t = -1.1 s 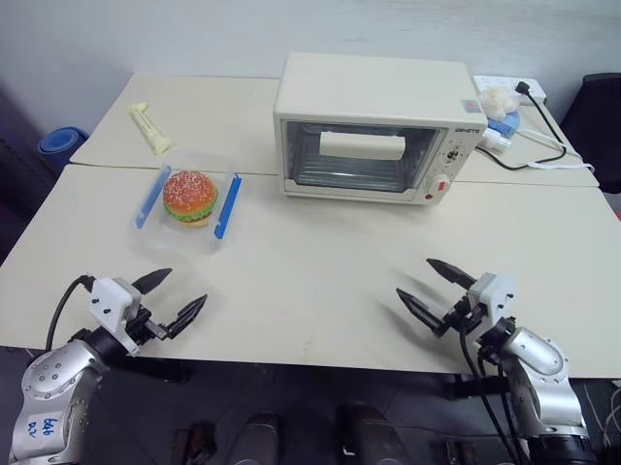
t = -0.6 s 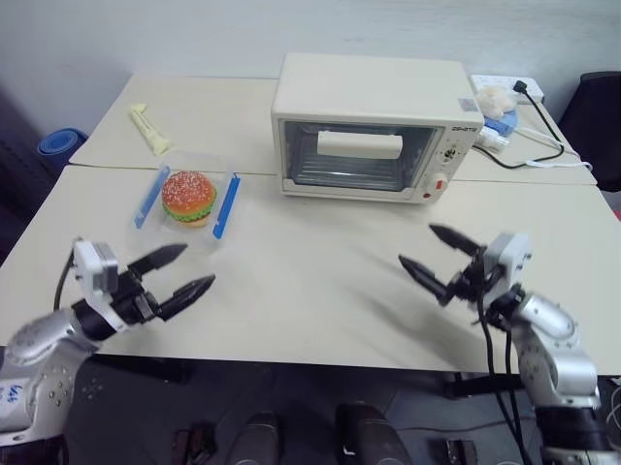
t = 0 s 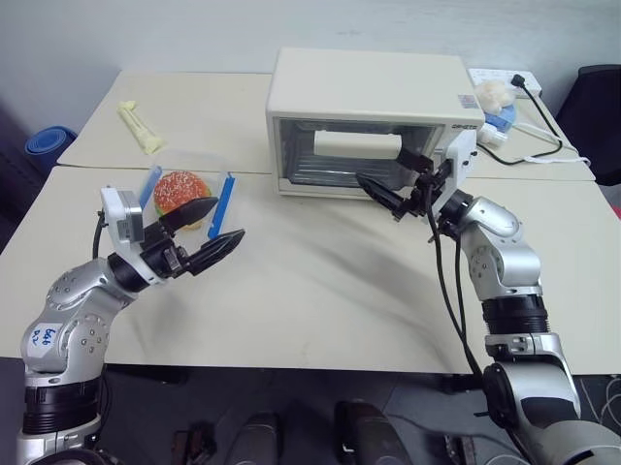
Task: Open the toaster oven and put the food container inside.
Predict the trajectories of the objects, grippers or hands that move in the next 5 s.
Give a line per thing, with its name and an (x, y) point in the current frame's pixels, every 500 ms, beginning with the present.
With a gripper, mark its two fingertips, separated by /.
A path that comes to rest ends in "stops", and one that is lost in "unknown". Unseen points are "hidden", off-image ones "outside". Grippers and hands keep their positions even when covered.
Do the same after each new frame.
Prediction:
glass toaster oven door with white handle: (352, 158) (351, 194) (352, 203) (349, 230) (345, 230) (355, 231) stops
clear food container with blue clips holding a burger: (181, 202) (180, 202) (182, 202) (189, 202) (185, 202) (196, 200) (191, 201) (191, 203) (200, 209) (264, 200) (337, 209)
left gripper: (218, 200)/(244, 231) (223, 170)/(240, 183) (284, 171)/(287, 175) (277, 226)/(284, 232) (174, 226)/(207, 245) (67, 272)/(109, 272) (163, 219)/(168, 226) (177, 220)/(181, 227) (156, 219)/(159, 226) (206, 186)/(205, 196) (283, 190)/(283, 197)
right gripper: (396, 151)/(356, 174) (389, 211)/(357, 248) (403, 224)/(372, 261) (450, 252)/(418, 287) (421, 223)/(393, 268) (390, 224)/(370, 275) (389, 224)/(369, 276) (390, 223)/(368, 274) (400, 225)/(374, 273) (438, 235)/(406, 278) (471, 260)/(430, 297)

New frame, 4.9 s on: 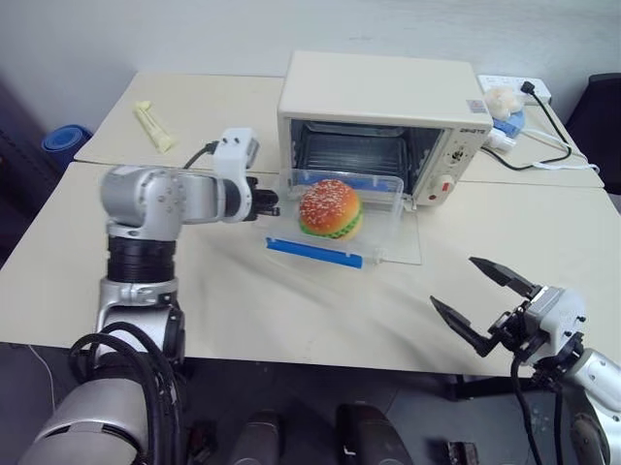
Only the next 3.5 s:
clear food container with blue clips holding a burger: (332, 214) (338, 210) (339, 211) (349, 194) (354, 163) (353, 159) stops
left gripper: (278, 196)/(278, 202) (264, 194)/(264, 199) (241, 199)/(241, 203) (268, 213)/(269, 217) (308, 188)/(310, 192) (288, 195)/(292, 212) (265, 212)/(272, 244) (246, 216)/(258, 260)
right gripper: (469, 258)/(430, 296) (444, 263)/(414, 294) (411, 267)/(395, 289) (376, 246)/(372, 255) (370, 201)/(369, 205) (379, 214)/(378, 218) (389, 234)/(388, 238) (393, 242)/(393, 247)

